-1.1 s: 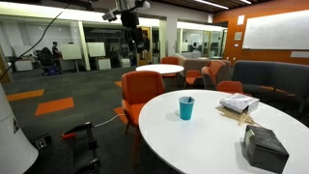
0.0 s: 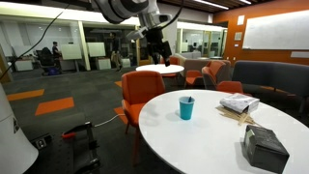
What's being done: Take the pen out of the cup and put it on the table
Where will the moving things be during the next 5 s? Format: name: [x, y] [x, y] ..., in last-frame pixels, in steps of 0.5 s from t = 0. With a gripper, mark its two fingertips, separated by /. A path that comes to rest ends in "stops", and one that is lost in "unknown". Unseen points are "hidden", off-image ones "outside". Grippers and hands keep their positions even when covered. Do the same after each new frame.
dark blue pen: [187, 105] [187, 105] [187, 105] [187, 105] [187, 105] [187, 105] [189, 99] [181, 85] [164, 87] [160, 103] [162, 105]
gripper: [168, 65]/[157, 64] [185, 86]/[176, 83] [187, 96]/[184, 94] [190, 100]/[187, 98] [191, 102]/[188, 101] [189, 103]/[189, 103] [191, 96]/[191, 96] [188, 78]/[188, 78] [166, 82]/[166, 82] [164, 97]/[164, 97] [171, 92]/[167, 91]

